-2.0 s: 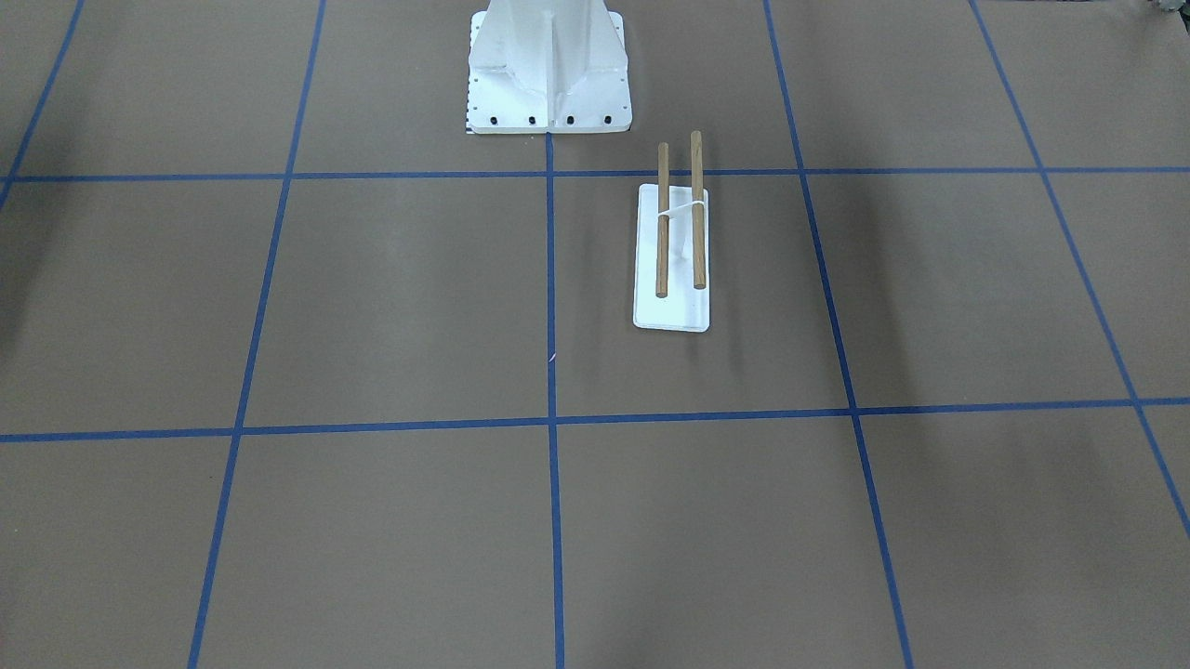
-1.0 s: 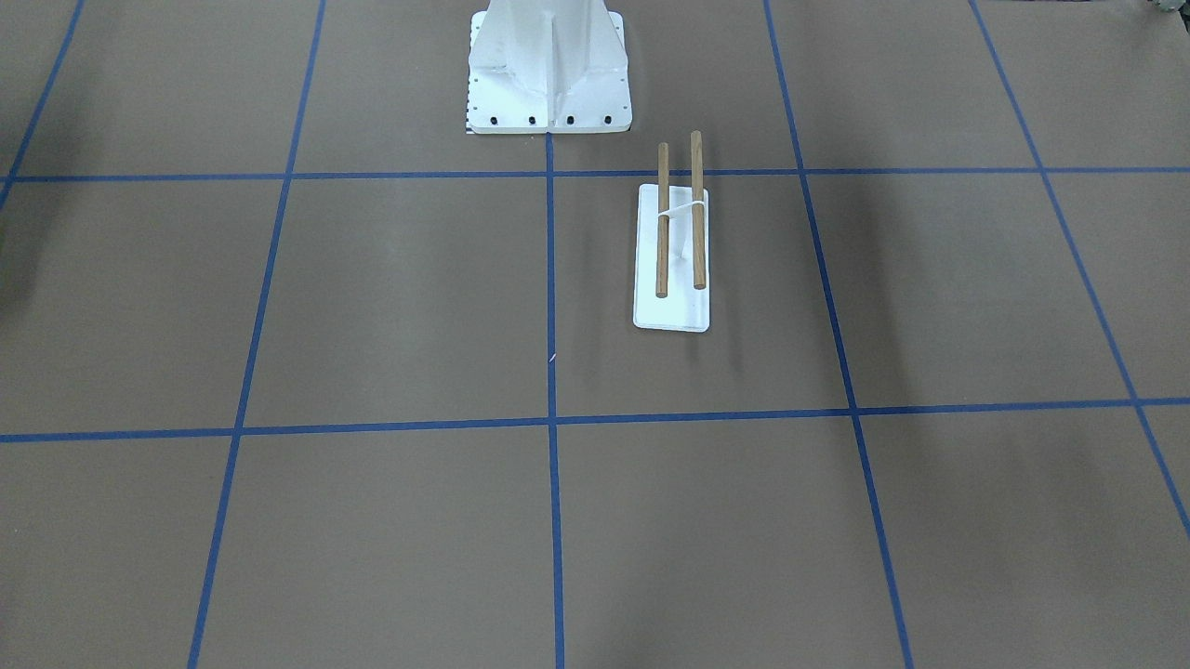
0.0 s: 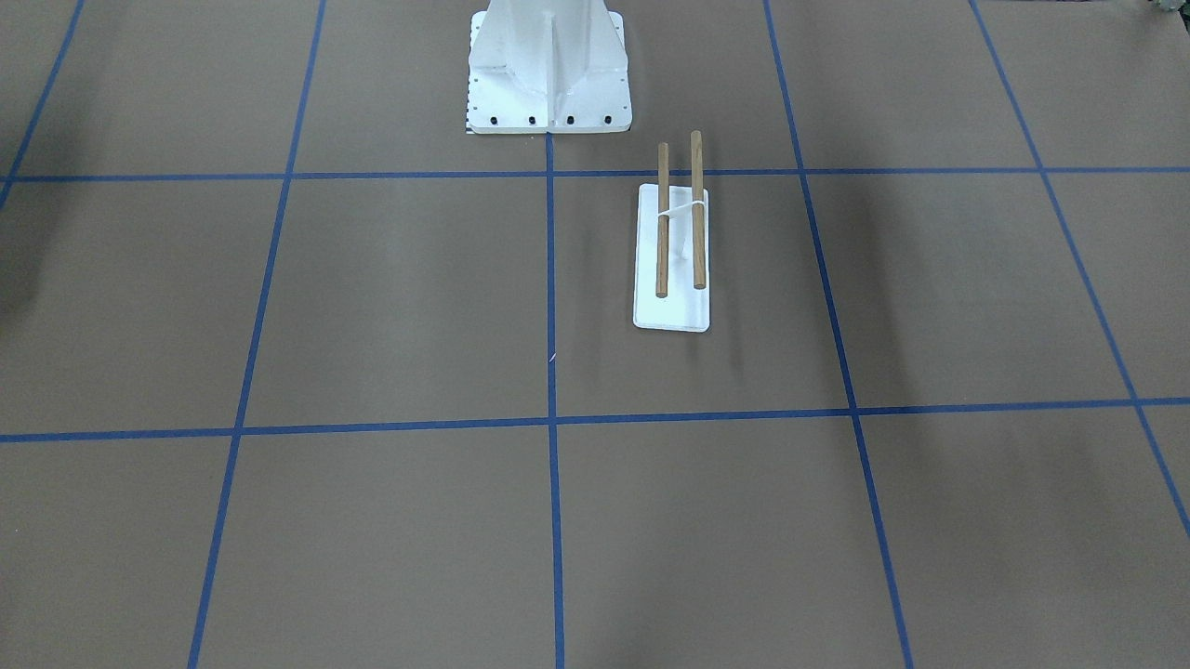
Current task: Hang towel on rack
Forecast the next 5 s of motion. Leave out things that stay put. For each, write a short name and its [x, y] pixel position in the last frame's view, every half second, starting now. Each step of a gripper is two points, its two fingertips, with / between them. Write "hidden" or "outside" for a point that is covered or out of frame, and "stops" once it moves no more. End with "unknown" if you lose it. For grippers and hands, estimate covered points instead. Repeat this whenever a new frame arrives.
grey and blue towel: hidden hidden hidden hidden hidden [264, 334] [318, 289] [382, 234] [447, 180] [453, 178] [448, 187]
robot's left gripper: outside outside outside outside [1113, 348]/[1057, 357] [935, 343]/[879, 363] [743, 320]/[691, 346] [602, 292]/[545, 313] [548, 278]/[496, 288] [522, 235]/[467, 242] [499, 211]/[448, 214]
robot's right gripper: outside outside outside outside outside [186, 297]/[183, 297] [373, 159]/[371, 160] [440, 93]/[438, 94] [450, 93]/[448, 95] [442, 112]/[441, 113] [442, 116]/[440, 117]

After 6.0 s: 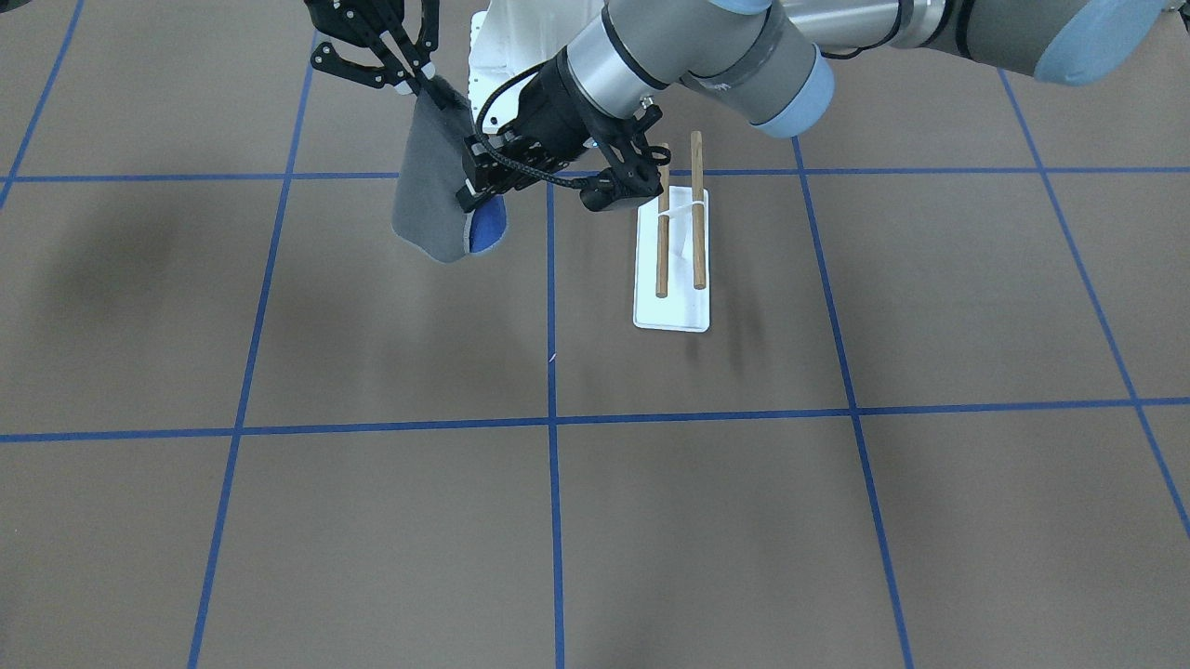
grey and blue towel: [444, 182] [492, 237] [545, 238] [598, 235] [645, 235] [665, 249] [685, 264] [694, 273] [694, 278] [687, 280] [679, 282]
robot's left gripper: [465, 203]/[464, 203] [473, 172]/[473, 172] [529, 149]/[528, 149] [610, 166]/[609, 166] [671, 178]/[671, 178] [753, 217]/[753, 218] [765, 262]/[764, 263] [784, 276]/[784, 276] [793, 276]/[777, 282] [870, 277]/[826, 291] [1083, 280]/[1031, 287]
robot's right gripper: [440, 109]/[438, 111] [394, 117]/[332, 151] [226, 165]/[128, 195] [105, 191]/outside [62, 205]/outside [40, 210]/outside [34, 217]/outside [40, 212]/outside [36, 212]/outside outside outside

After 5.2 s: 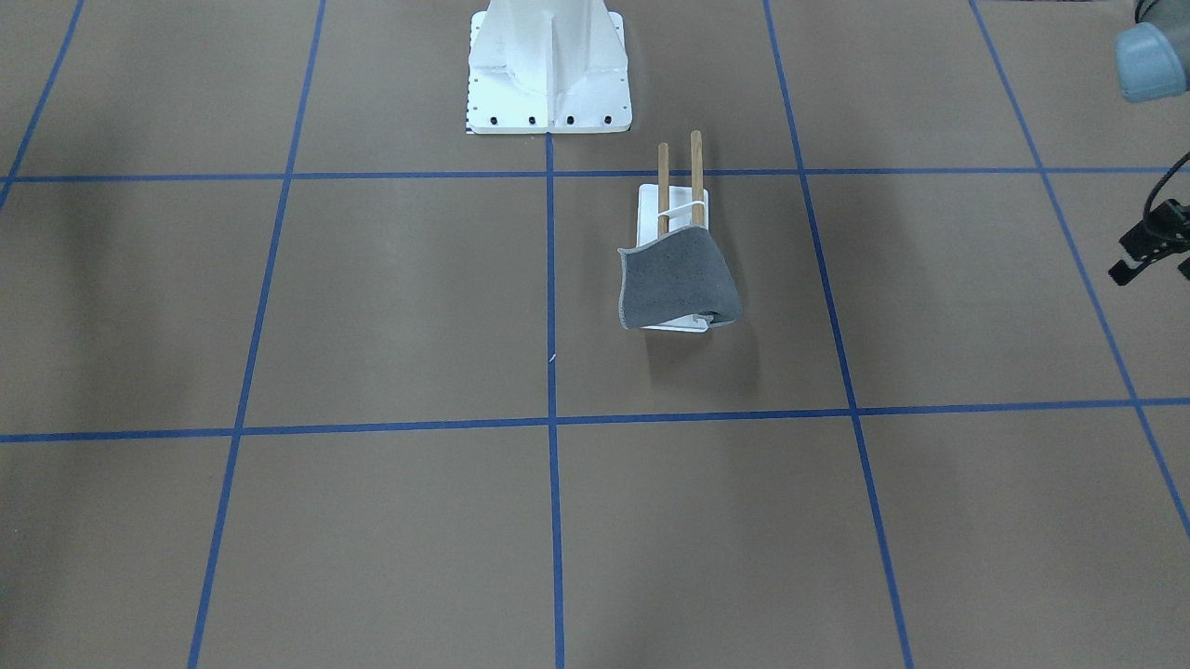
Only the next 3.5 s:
robot's left gripper: [1159, 265]/[1098, 269] outside outside outside outside outside stops

